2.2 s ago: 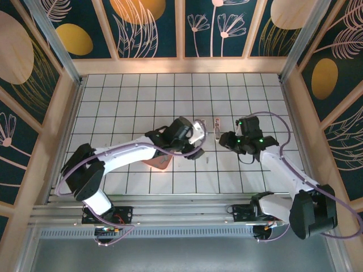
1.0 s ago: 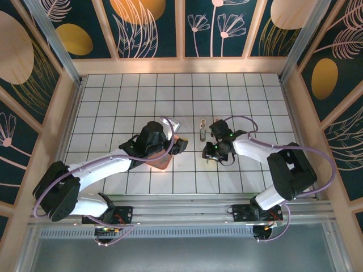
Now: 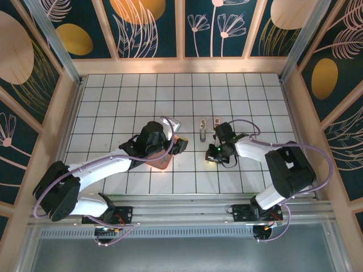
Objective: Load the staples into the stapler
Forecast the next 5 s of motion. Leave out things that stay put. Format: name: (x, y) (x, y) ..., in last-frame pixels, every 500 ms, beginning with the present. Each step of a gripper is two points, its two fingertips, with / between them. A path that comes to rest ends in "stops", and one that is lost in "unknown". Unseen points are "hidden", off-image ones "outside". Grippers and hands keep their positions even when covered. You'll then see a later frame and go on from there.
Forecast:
robot's left gripper: (174, 131)/(186, 140) (179, 135)/(189, 145) (181, 135)/(190, 147) (181, 136)/(191, 147) stops
robot's right gripper: (207, 160)/(209, 160) (205, 161)/(207, 162) (202, 164)/(203, 165) (203, 165)/(205, 165) (206, 163)/(209, 164) (205, 160)/(210, 162) (203, 164)/(209, 165) (206, 165)/(209, 166) (202, 167)/(204, 168) (203, 168)/(204, 169) (204, 167)/(207, 168)

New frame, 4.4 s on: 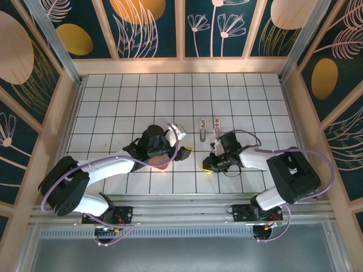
robot's left gripper: (183, 137)/(192, 148) (183, 137)/(192, 149) (182, 136)/(192, 147) (166, 134)/(180, 142) (161, 136)/(175, 142) (161, 136)/(176, 142) (162, 137)/(176, 143) (162, 137)/(176, 143) (162, 136)/(176, 143) (159, 134)/(175, 140) (158, 131)/(175, 136)
robot's right gripper: (202, 168)/(204, 169) (204, 167)/(206, 168) (207, 163)/(212, 165) (202, 162)/(208, 163) (201, 167)/(208, 168) (203, 166)/(208, 167) (203, 166)/(209, 167) (204, 167)/(209, 168) (203, 168)/(207, 169) (205, 159)/(208, 160) (219, 141)/(221, 142)

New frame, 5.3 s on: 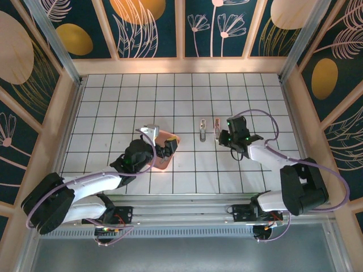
robot's right gripper: (222, 138)/(225, 138) (221, 132)/(223, 132) (218, 130)/(221, 131) (217, 131)/(220, 132) stops

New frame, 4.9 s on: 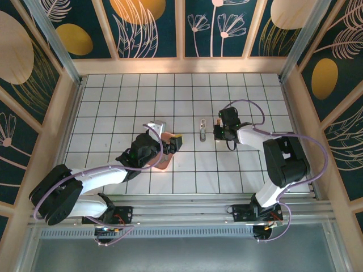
robot's left gripper: (164, 129)/(180, 135) (164, 129)/(180, 135) (164, 129)/(181, 135) (181, 116)/(197, 123) (212, 105)/(225, 112) (220, 105)/(232, 111) (219, 113)/(230, 118) (218, 115)/(229, 119) (219, 116)/(229, 120) (223, 117)/(230, 120) (221, 127)/(228, 129)
robot's right gripper: (218, 133)/(220, 133) (217, 134)/(221, 134) (216, 130)/(220, 131) (224, 127)/(229, 129) (225, 134)/(228, 138) (223, 138)/(226, 142) (221, 140)/(224, 144) stops

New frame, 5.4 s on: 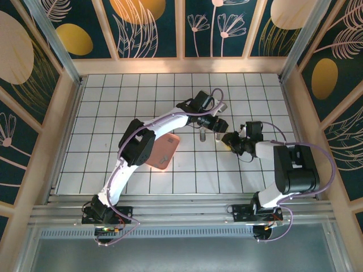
robot's left gripper: (220, 126)/(227, 129) (218, 121)/(226, 125) (214, 117)/(223, 120) (205, 115)/(215, 118) (197, 117)/(207, 120) (195, 115)/(205, 117) (195, 115)/(205, 117) (195, 115)/(205, 117) (199, 108)/(209, 110) (200, 109)/(209, 110) (204, 116)/(210, 117)
robot's right gripper: (222, 140)/(225, 144) (224, 136)/(228, 140) (226, 129)/(230, 134) (225, 124)/(230, 129) (223, 126)/(228, 131) (220, 130)/(226, 135) (220, 134)/(223, 137) (219, 133)/(222, 135) (221, 125)/(227, 129) (208, 137)/(212, 141) (207, 141)/(211, 144)

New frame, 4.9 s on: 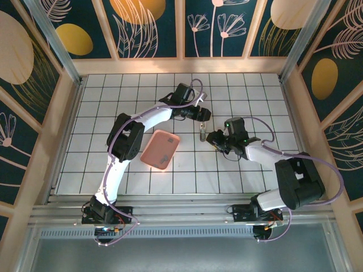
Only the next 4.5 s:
robot's left gripper: (203, 115)/(210, 117) (204, 116)/(211, 118) (206, 121)/(211, 122) (204, 129)/(207, 131) (196, 122)/(203, 125) (179, 124)/(189, 126) (175, 121)/(186, 122) (175, 121)/(186, 122) (174, 119)/(185, 120) (173, 112)/(184, 112)
robot's right gripper: (207, 140)/(211, 143) (207, 143)/(211, 146) (207, 142)/(211, 146) (208, 143)/(212, 146) (206, 132)/(211, 136) (206, 121)/(212, 124) (205, 129)/(209, 132) (204, 131)/(207, 133) (205, 131)/(208, 132) (207, 127)/(212, 129)

